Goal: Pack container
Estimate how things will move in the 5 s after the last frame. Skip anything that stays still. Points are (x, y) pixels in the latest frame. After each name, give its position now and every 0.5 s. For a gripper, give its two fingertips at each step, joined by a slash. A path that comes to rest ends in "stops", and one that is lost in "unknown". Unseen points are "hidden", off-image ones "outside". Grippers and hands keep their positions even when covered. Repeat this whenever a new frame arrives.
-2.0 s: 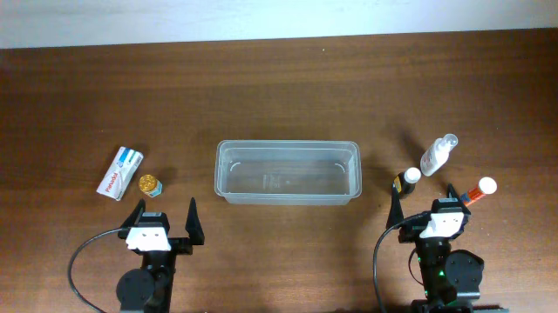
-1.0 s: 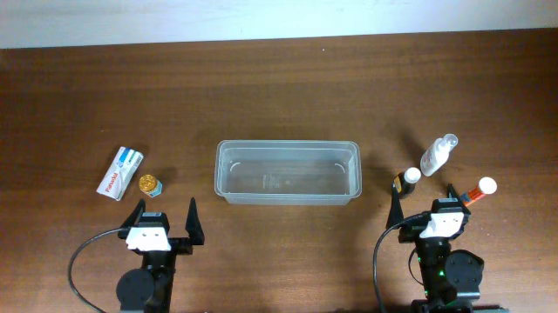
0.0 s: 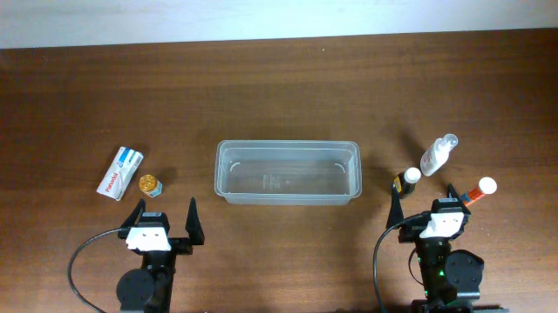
dark bottle with white cap: (405, 182) (405, 182) (405, 182) hidden hidden hidden (403, 183) (402, 185) (393, 165) (363, 159) (346, 164)
robot's right gripper: (396, 190)/(442, 187) (396, 190)/(442, 187) (397, 194)/(442, 194) (403, 185)/(451, 188) (386, 181)/(429, 185) (390, 179)/(413, 182) (398, 180)/(409, 181) (399, 177)/(407, 178) (402, 157)/(409, 158) (352, 151)/(359, 150) (340, 157)/(346, 157)

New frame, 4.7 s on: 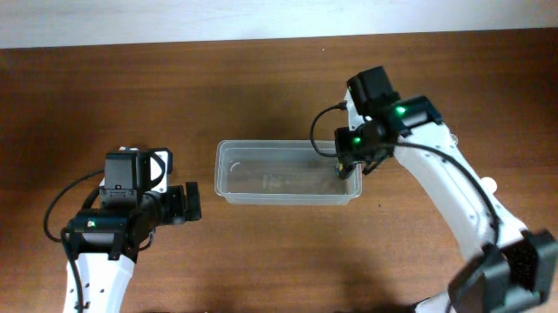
white bottle with clear cap: (438, 155) (438, 155) (438, 155) (438, 155) (438, 155) (438, 155) (438, 154) (438, 153) (421, 155) (366, 169) (349, 177)
robot's right gripper: (344, 154)/(351, 153) (339, 154)/(345, 154) (339, 153)/(346, 153) (338, 158)/(354, 156) (414, 97)/(446, 102) (438, 138)/(466, 147) (435, 148)/(449, 152) (437, 148)/(444, 151) (427, 155)/(436, 156) (359, 170)/(368, 169) (347, 187)/(355, 186)

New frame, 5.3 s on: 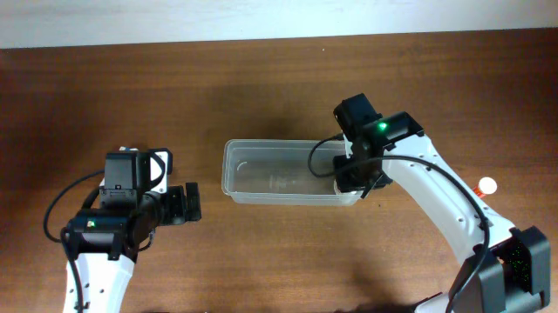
orange tube with white cap: (476, 192) (476, 192) (476, 192) (475, 192) (464, 185) (410, 150) (344, 148) (336, 157) stops
robot's left gripper: (151, 201)/(197, 197) (151, 201)/(197, 197) (151, 202)/(197, 197) (151, 202)/(197, 197) (151, 202)/(197, 197) (151, 202)/(197, 197) (151, 203)/(197, 199) (151, 203)/(197, 199) (151, 203)/(197, 199) (151, 203)/(197, 199) (135, 195)/(182, 186)
robot's right gripper: (343, 186)/(359, 184) (418, 124)/(456, 135) (471, 171)/(500, 193) (467, 184)/(481, 194) (469, 187)/(475, 192) (416, 147)/(424, 148) (341, 148)/(348, 147) (334, 156)/(341, 155) (329, 160)/(344, 158) (326, 139)/(347, 136) (420, 128)/(458, 134)

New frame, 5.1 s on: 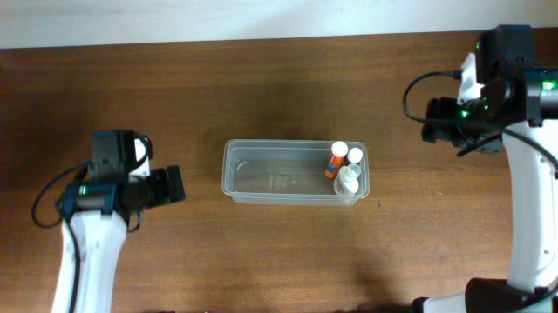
robot's left gripper: (133, 194)/(178, 184) (142, 192)/(182, 182) (139, 191)/(178, 182) (144, 191)/(178, 183) (150, 189)/(167, 185) (169, 157)/(186, 156) (268, 153)/(284, 160) (293, 172)/(317, 182) (207, 127)/(253, 131) (95, 162)/(137, 150) (110, 177)/(148, 168)
robot's right gripper: (424, 133)/(461, 140) (424, 145)/(459, 153) stops

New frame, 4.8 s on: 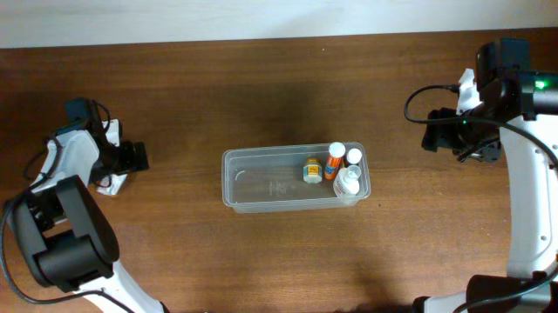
white Panadol box: (118, 170) (127, 175) (151, 168) (207, 148) (254, 171) (274, 185) stops
robot's left gripper: (107, 174)/(146, 165) (115, 177)/(146, 169) (130, 176)/(145, 172) (205, 120)/(223, 128) (271, 162)/(283, 175) (248, 146)/(278, 176) (130, 129)/(179, 130) (100, 187)/(160, 184) (120, 244)/(174, 242) stops
robot's right gripper: (424, 144)/(459, 151) (424, 144)/(459, 151) (424, 144)/(459, 151) (424, 144)/(459, 151) (424, 143)/(459, 150) (423, 139)/(458, 146) (386, 106)/(426, 105) (400, 156)/(454, 149) (396, 235)/(444, 229) (398, 234)/(446, 227) (391, 194)/(438, 188)

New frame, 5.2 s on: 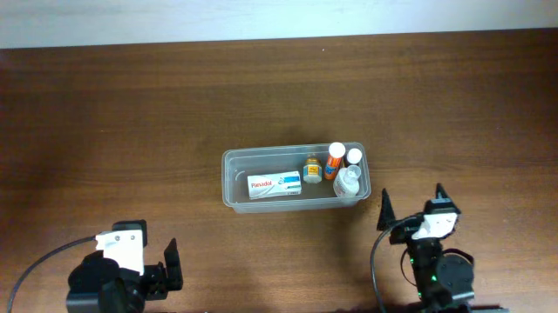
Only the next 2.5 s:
robot's left gripper: (120, 245)/(174, 242) (120, 245)/(174, 242) (120, 246)/(173, 242) (111, 251)/(168, 247) (150, 197)/(197, 201) (151, 198)/(198, 202)

